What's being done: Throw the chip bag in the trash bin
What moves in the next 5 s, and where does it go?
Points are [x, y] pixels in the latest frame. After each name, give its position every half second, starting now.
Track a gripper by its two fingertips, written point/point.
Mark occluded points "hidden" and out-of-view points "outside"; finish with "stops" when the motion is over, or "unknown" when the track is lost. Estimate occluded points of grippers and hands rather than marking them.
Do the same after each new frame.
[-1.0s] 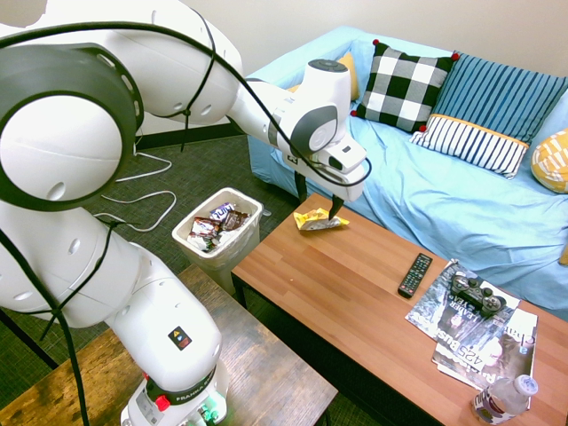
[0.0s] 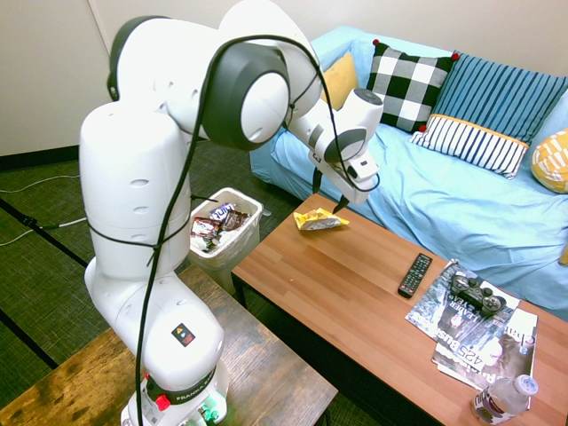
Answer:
yellow chip bag: [319, 220] [319, 220] [319, 220] [318, 222] [319, 223] [318, 215] [302, 193] [255, 180] [245, 182] [235, 183] [226, 185]
gripper: [335, 211]/[318, 192] [332, 218]/[318, 199] [329, 227]/[316, 209] [327, 229]/[315, 211] [325, 225]/[316, 212] [326, 218]/[322, 212] [308, 190]/[307, 190] [254, 175]/[254, 175] [227, 177]/[227, 177] [225, 178]/[223, 178] [229, 179]/[220, 175]

